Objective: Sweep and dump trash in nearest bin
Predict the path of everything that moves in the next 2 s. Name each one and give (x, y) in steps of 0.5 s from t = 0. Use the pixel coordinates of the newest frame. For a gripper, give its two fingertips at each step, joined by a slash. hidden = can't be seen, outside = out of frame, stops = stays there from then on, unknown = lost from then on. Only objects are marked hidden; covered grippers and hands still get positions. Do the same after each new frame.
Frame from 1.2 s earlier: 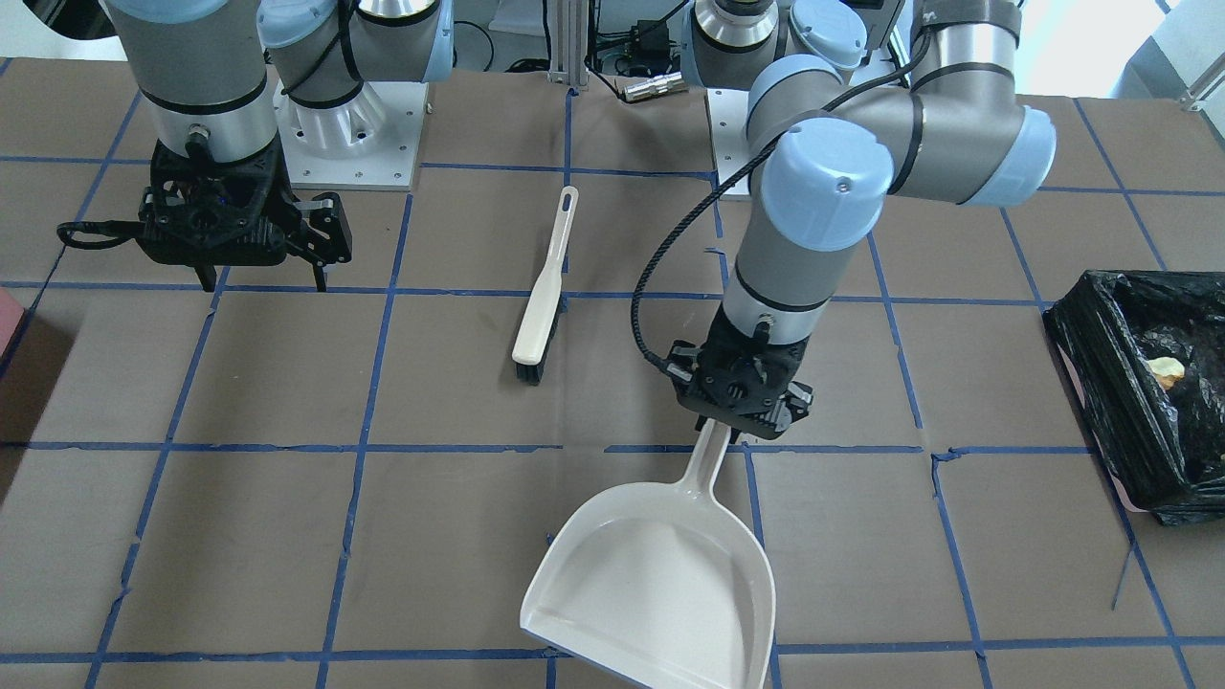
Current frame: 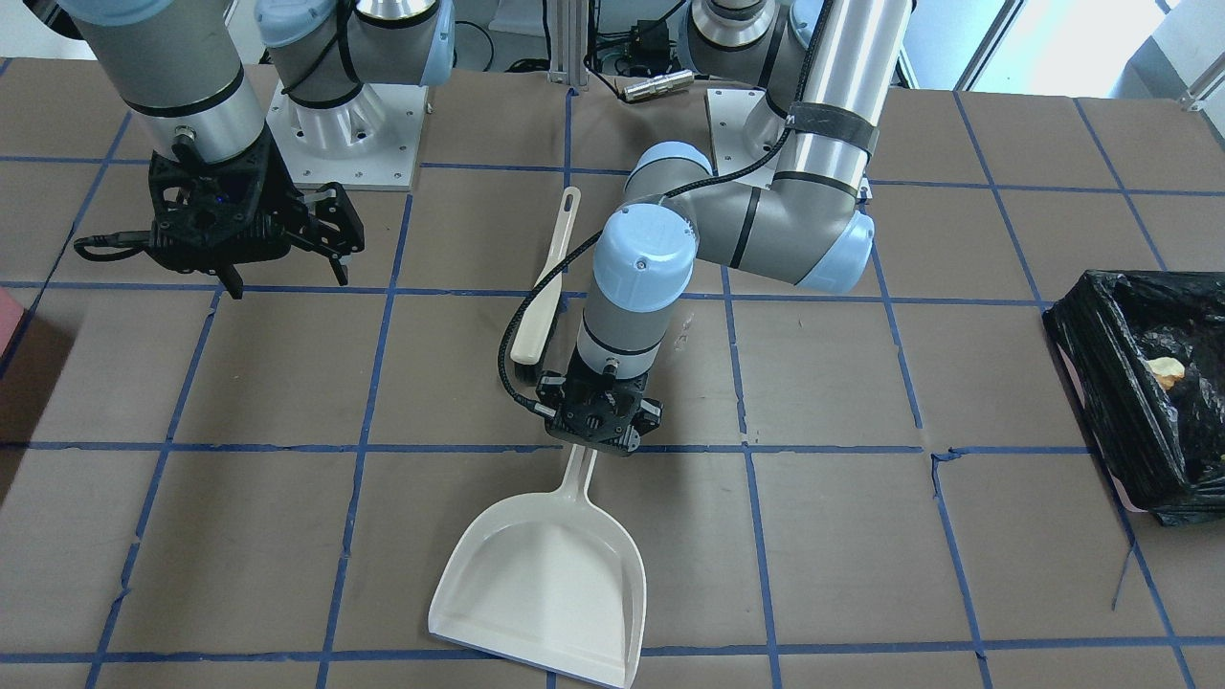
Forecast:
robot's left gripper: (599, 441)/(575, 434) (598, 439)/(571, 432) (637, 415)/(561, 399) (746, 356)/(662, 345) (857, 288)/(761, 281)

